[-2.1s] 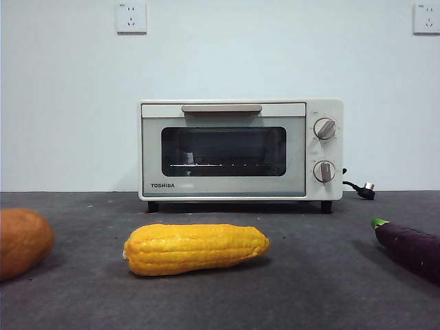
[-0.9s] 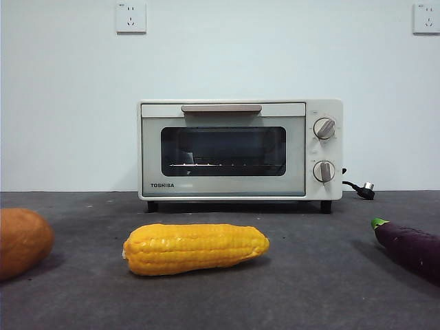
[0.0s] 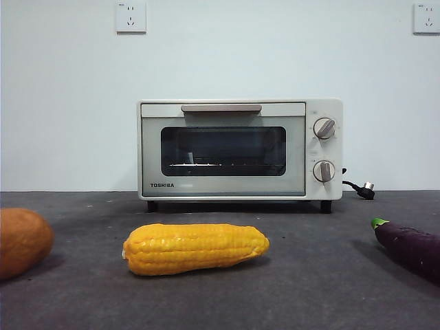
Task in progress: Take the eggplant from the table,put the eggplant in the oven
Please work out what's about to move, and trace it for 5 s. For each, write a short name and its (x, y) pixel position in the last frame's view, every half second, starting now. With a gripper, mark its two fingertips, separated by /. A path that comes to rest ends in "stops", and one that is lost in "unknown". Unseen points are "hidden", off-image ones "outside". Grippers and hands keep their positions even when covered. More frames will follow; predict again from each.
oven door with glass window: (223, 149) (223, 149) (223, 149) (223, 149) (223, 149) (223, 149) (223, 149) (223, 150) (222, 165) (221, 203) (221, 203)
left gripper: outside (169, 16)/(168, 19) (198, 50)/(196, 53) (205, 88)/(203, 91) (208, 100)/(207, 103) (215, 102)/(214, 104) (229, 104)/(227, 106) (250, 109)/(248, 111) (281, 129)/(279, 131) (281, 122)/(279, 125) (207, 16)/(205, 19)

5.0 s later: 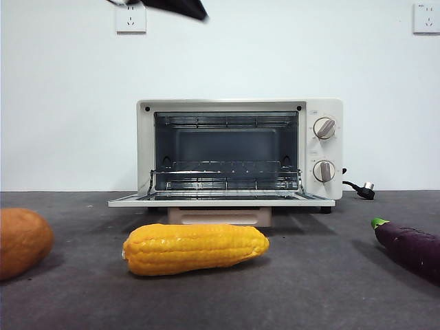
purple eggplant: (417, 251) (417, 251) (417, 251) (417, 251) (417, 251) (417, 251) (417, 251) (417, 251) (389, 166) (306, 110) (239, 124)
right gripper: outside outside outside outside (418, 36)/(439, 39) (420, 183)/(439, 184) (439, 265)/(439, 264) (439, 265)/(439, 261) (393, 171)/(418, 180) (290, 103)/(327, 128) (222, 114)/(245, 140)

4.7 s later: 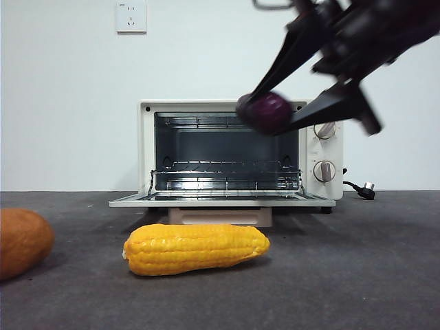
purple eggplant: (265, 113) (223, 131) (254, 145) (255, 151) (254, 157) stops
left gripper: outside outside outside outside outside outside outside outside outside (80, 77)/(78, 81) (87, 160)/(85, 164)
right gripper: (245, 102)/(277, 132) (207, 122)/(224, 146) (231, 140)/(245, 160) (223, 133)/(241, 155) (212, 108)/(234, 135) outside outside outside outside outside outside

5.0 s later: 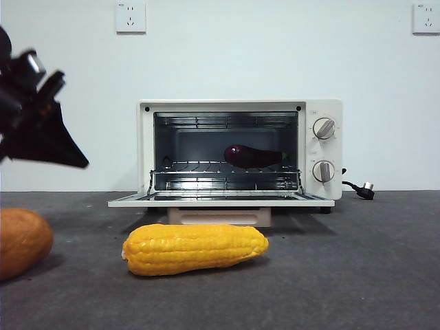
oven door with glass window: (221, 203) (221, 203) (221, 203) (221, 203) (221, 203) (222, 187) (222, 165) (223, 150) stops
purple eggplant: (254, 157) (254, 157) (254, 157) (254, 157) (254, 157) (254, 152) (254, 148) (251, 149) (250, 152) stops
left gripper: (88, 163)/(86, 166) (99, 187)/(97, 190) (111, 207)/(109, 210) (115, 207)/(113, 210) (122, 216)/(120, 219) (132, 199)/(130, 202) (143, 165)/(142, 168) (152, 127)/(151, 129) (152, 111)/(150, 114) (139, 68)/(138, 71) outside

